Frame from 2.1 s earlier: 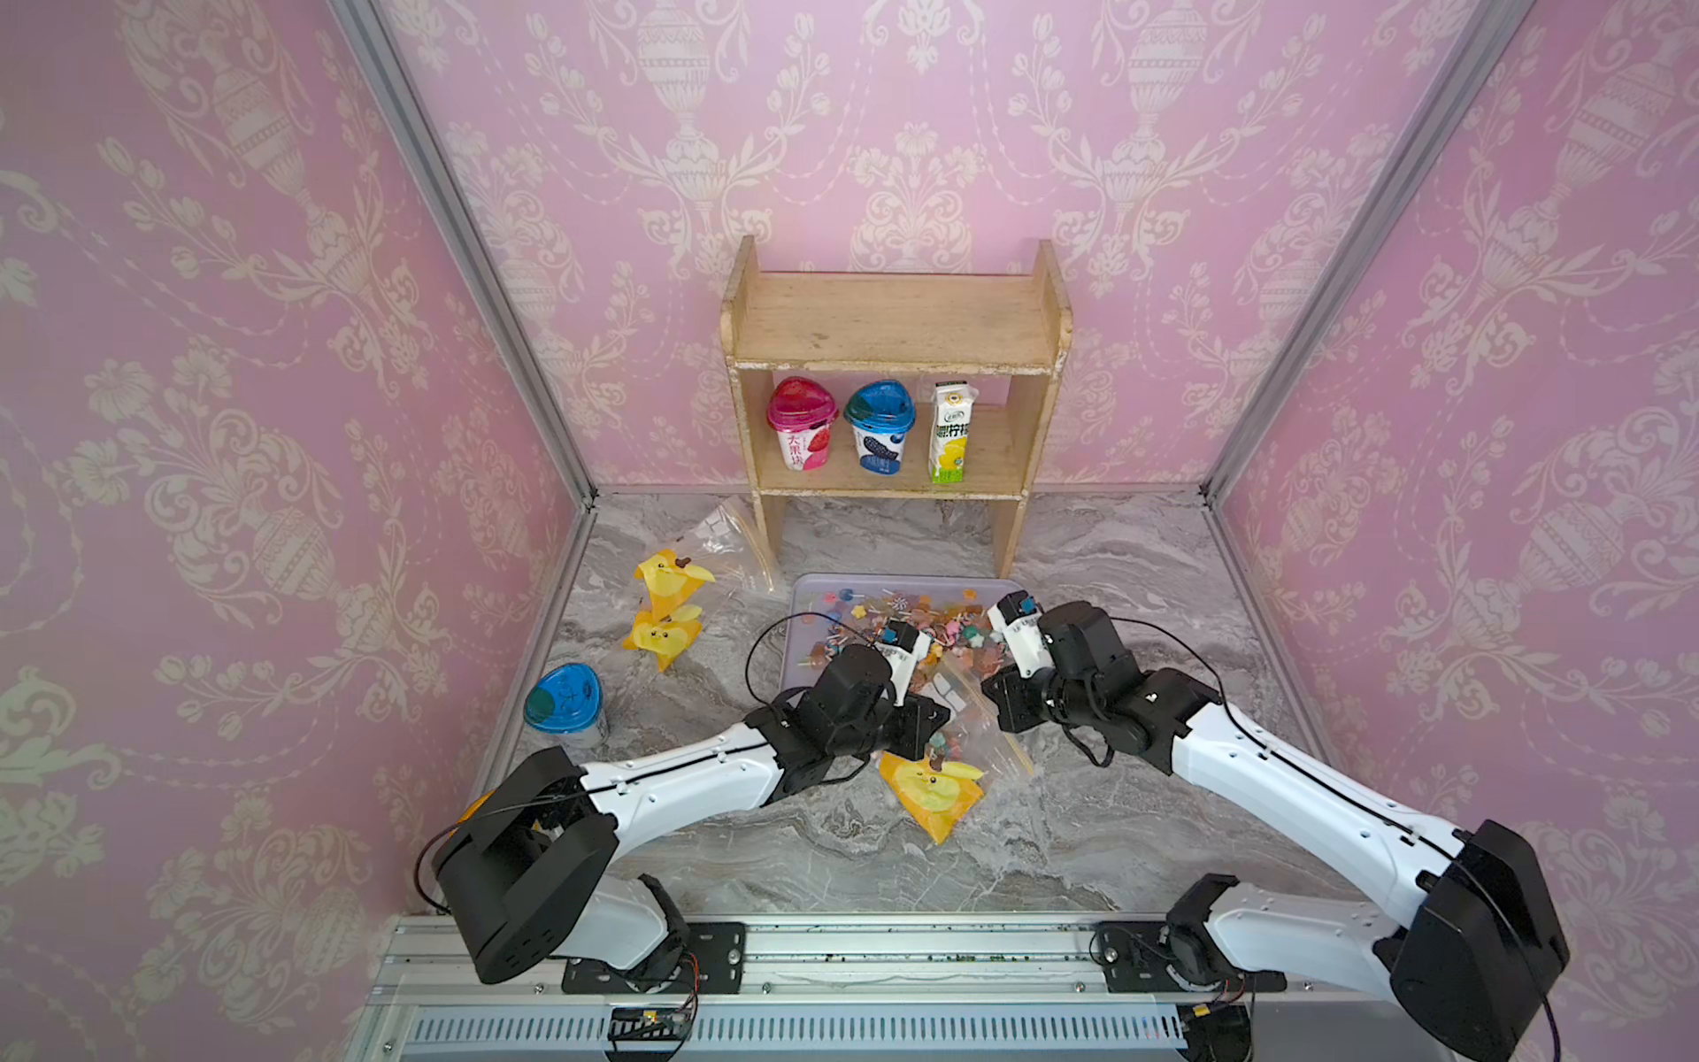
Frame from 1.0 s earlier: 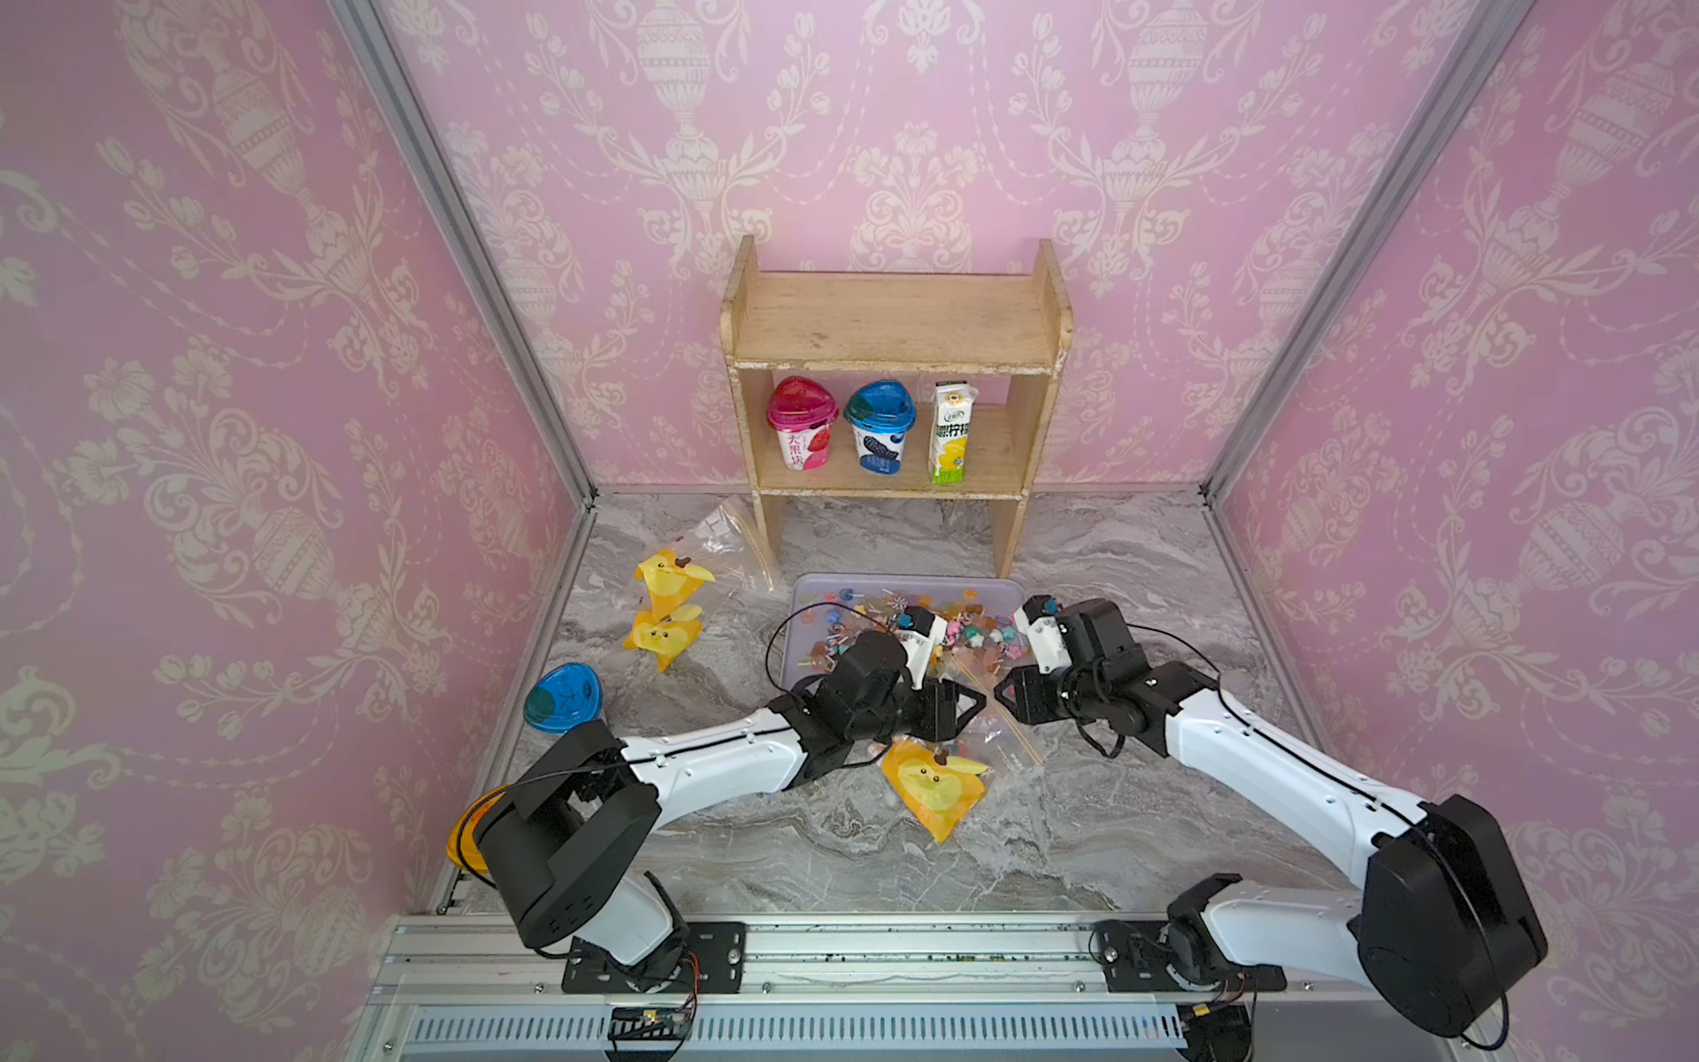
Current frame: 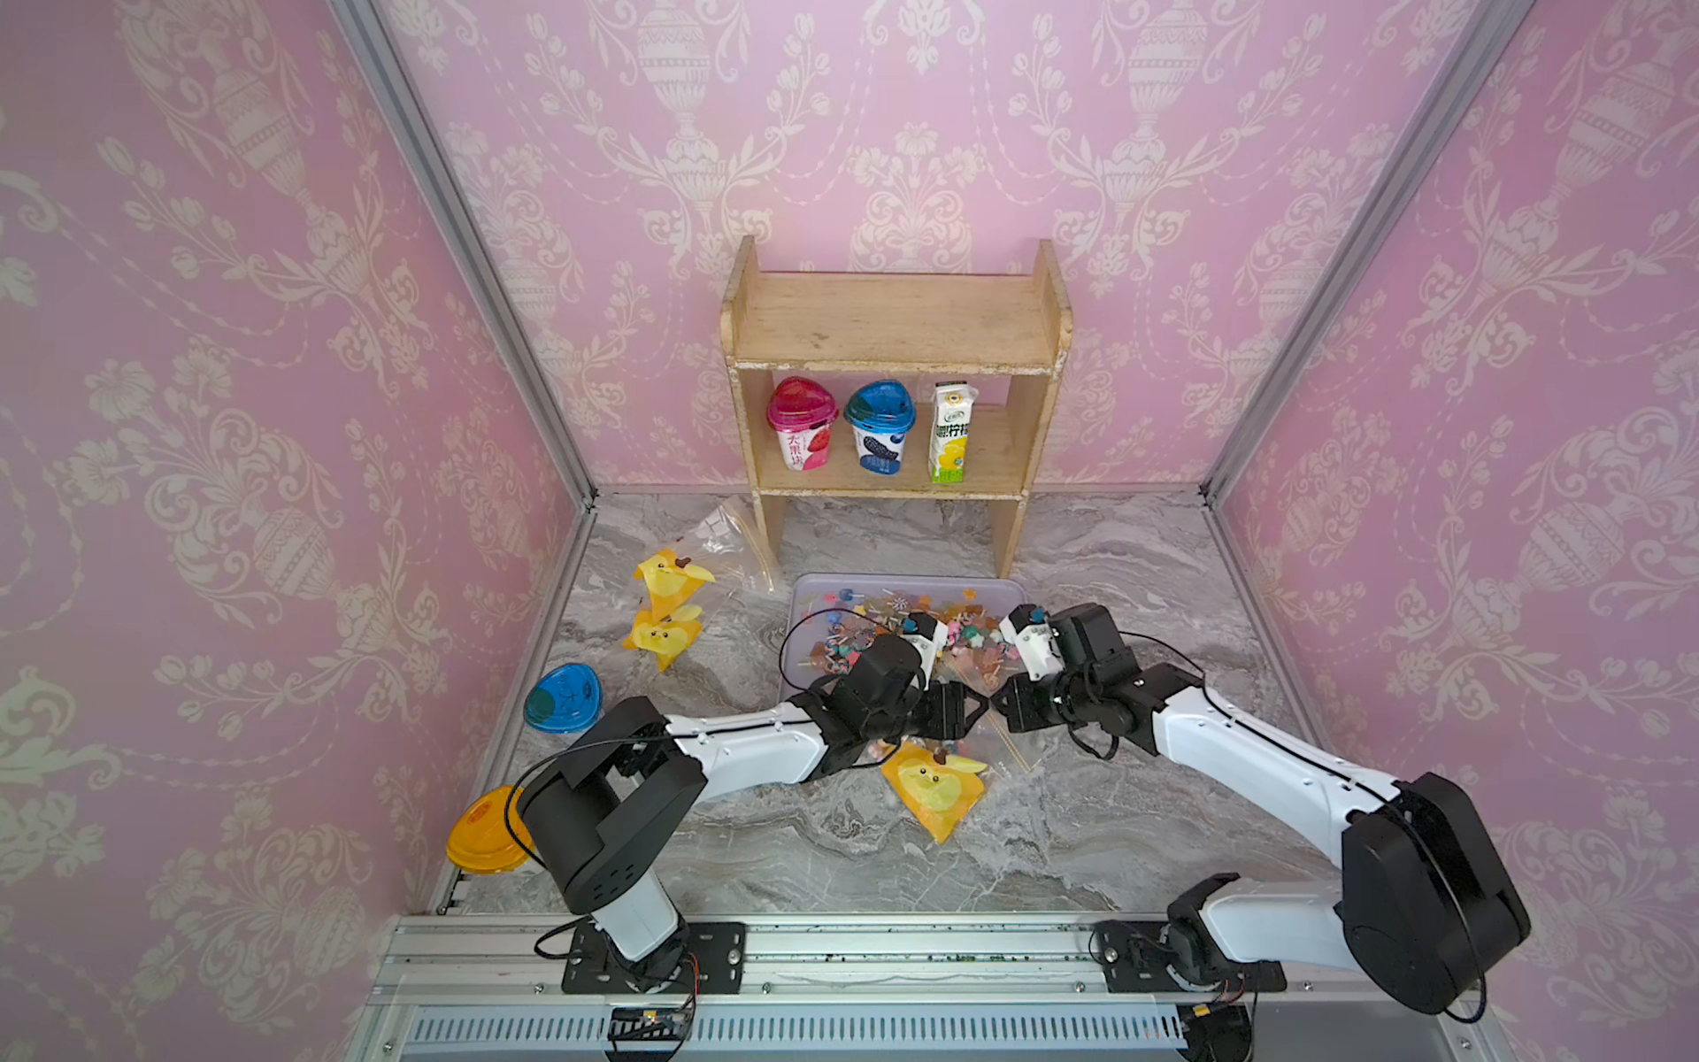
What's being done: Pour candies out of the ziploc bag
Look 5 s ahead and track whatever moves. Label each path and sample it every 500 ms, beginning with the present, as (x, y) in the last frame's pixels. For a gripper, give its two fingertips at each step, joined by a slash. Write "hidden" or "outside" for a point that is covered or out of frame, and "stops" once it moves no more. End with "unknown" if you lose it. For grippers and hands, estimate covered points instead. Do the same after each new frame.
robot's left gripper: (955, 701)/(987, 704) (962, 692)/(991, 694) (967, 693)/(982, 694) (973, 693)/(973, 693) (968, 697)/(968, 697) (957, 713)/(958, 713) (941, 711)/(941, 711) (945, 712)/(946, 712) (950, 707)/(950, 707) (926, 706)/(964, 711) (879, 784)/(934, 775)
robot's right gripper: (991, 702)/(991, 702) (986, 707)/(986, 707) (979, 710)/(980, 710) (984, 705)/(984, 705) (985, 702)/(986, 702) (1002, 690)/(1002, 690) (1016, 681)/(1016, 681) (1000, 678)/(1034, 665) (962, 740)/(992, 716) (967, 724)/(968, 724) (978, 714)/(978, 714)

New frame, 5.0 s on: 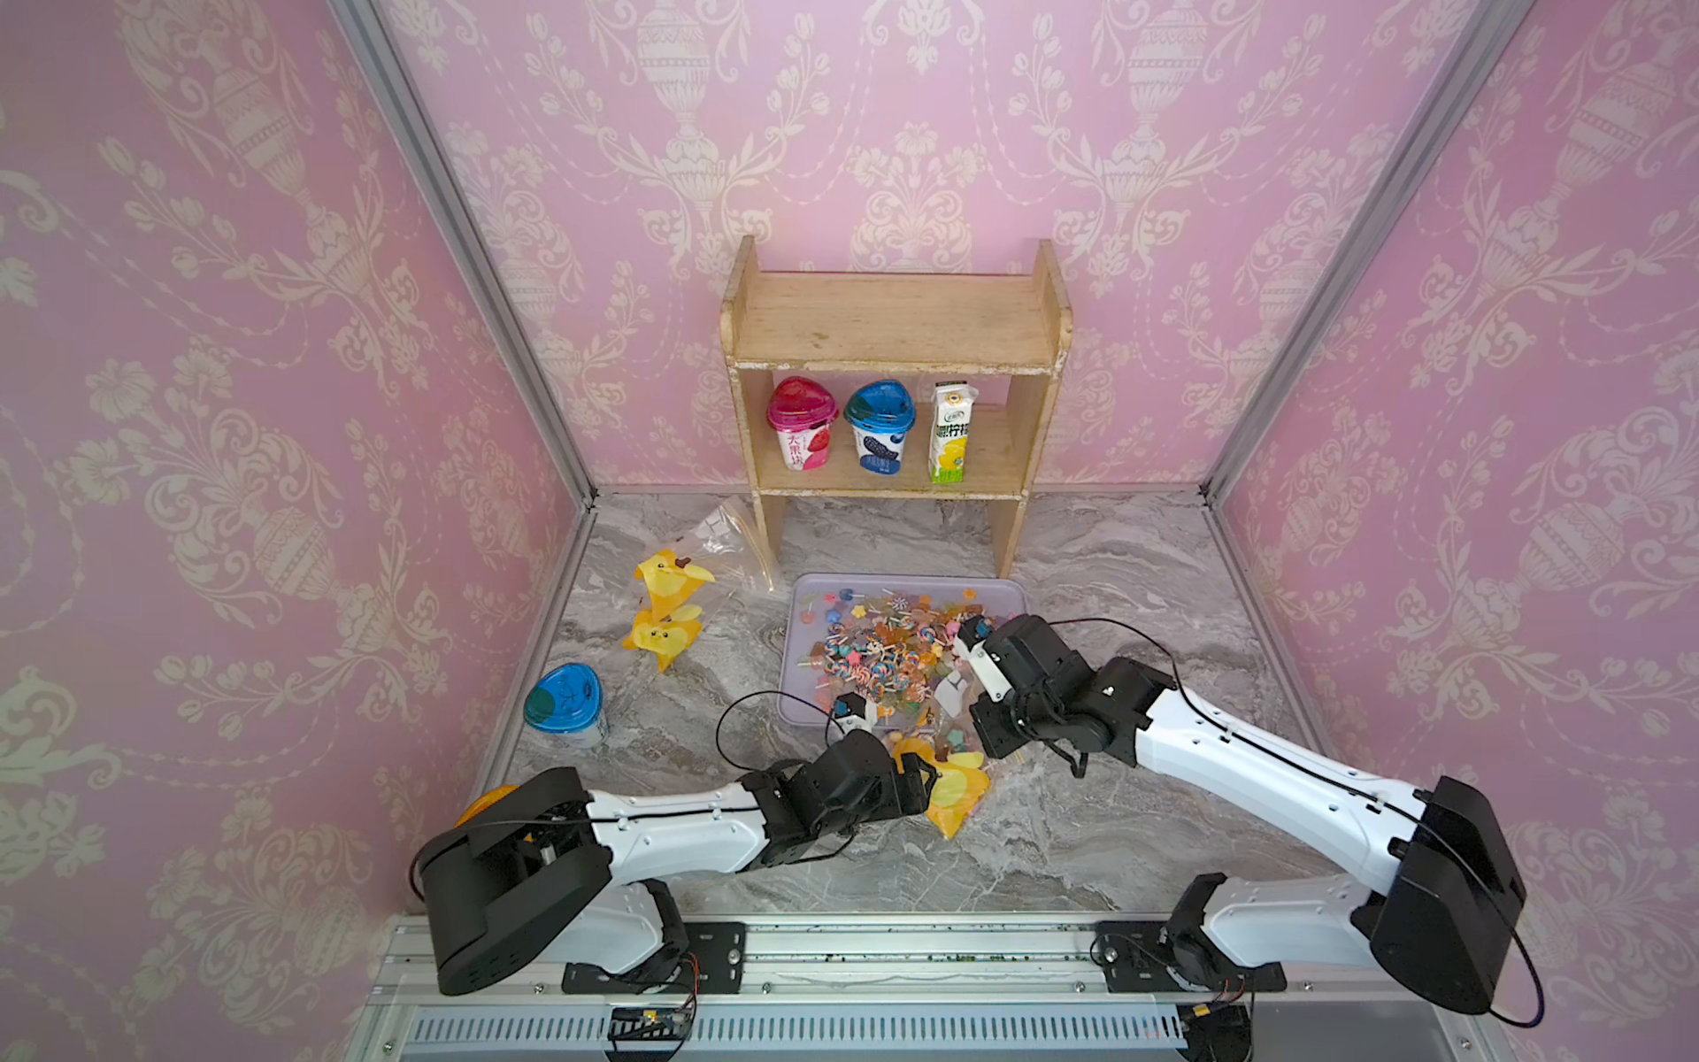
clear ziploc bag with yellow print: (950, 751) (956, 743) (935, 707) (917, 664) (909, 639) (896, 625) (892, 619) (887, 613) (884, 613) (876, 613) (868, 613)
robot's left gripper: (880, 784)/(934, 775) (925, 771)/(926, 770) (910, 727)/(912, 726) (876, 636)/(879, 636) (892, 595)/(895, 595) (893, 568)/(895, 567) (889, 565)/(892, 565) (890, 552)/(892, 552) (886, 550)/(889, 550) (880, 545)/(883, 545) (869, 546)/(872, 547)
robot's right gripper: (978, 714)/(978, 714) (977, 706)/(978, 705) (976, 695)/(977, 695) (954, 649)/(955, 648) (946, 643)/(946, 643) (933, 627)/(933, 627) (927, 624)/(928, 624) (928, 617)/(928, 617) (923, 614)/(924, 614) (912, 609)/(912, 609) (898, 610)/(898, 610)

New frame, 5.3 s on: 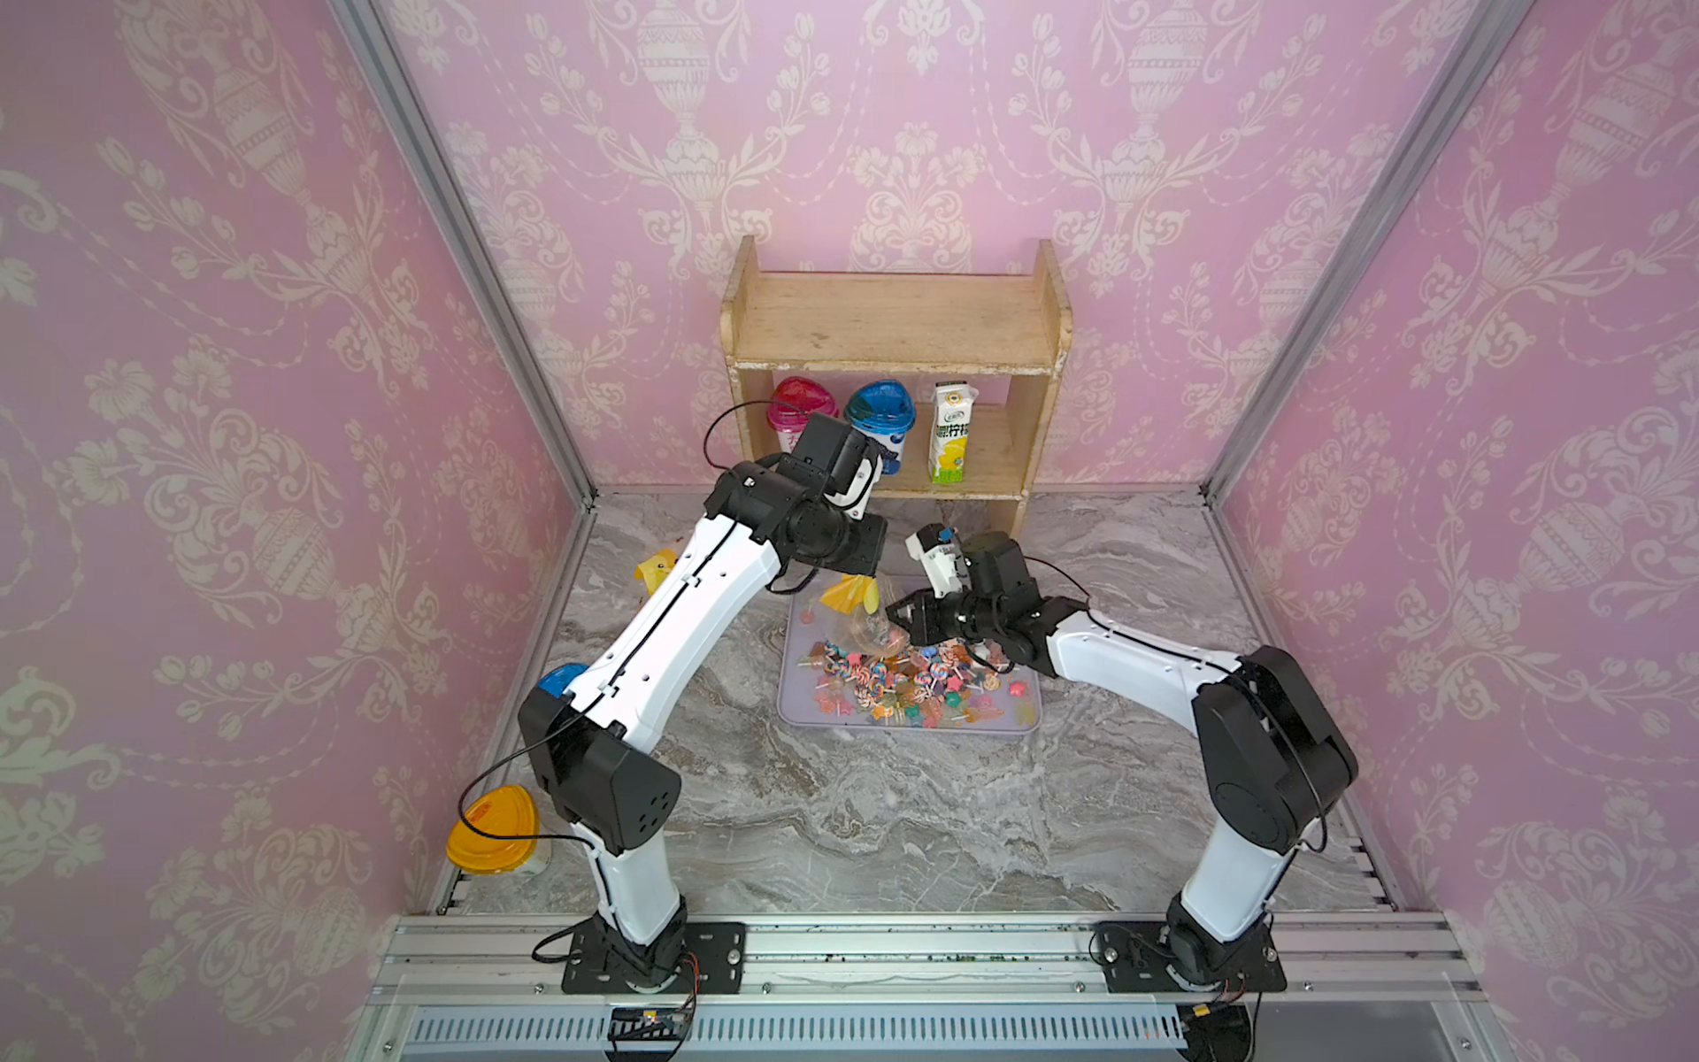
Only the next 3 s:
clear ziploc bag with yellow print: (863, 613) (834, 577) (811, 581) (792, 611) (782, 632) stops
robot's left gripper: (863, 551)/(866, 551) (833, 512)/(836, 512) (695, 495)/(698, 494) (645, 550)/(673, 532) (589, 602)/(651, 573) (607, 689)/(674, 664) (635, 682)/(699, 668)
robot's right gripper: (889, 613)/(889, 613) (896, 646)/(913, 643) (926, 631)/(947, 626) (990, 635)/(1017, 634) (1113, 629)/(1164, 642) (1114, 661)/(1165, 665) (1088, 649)/(1156, 652)

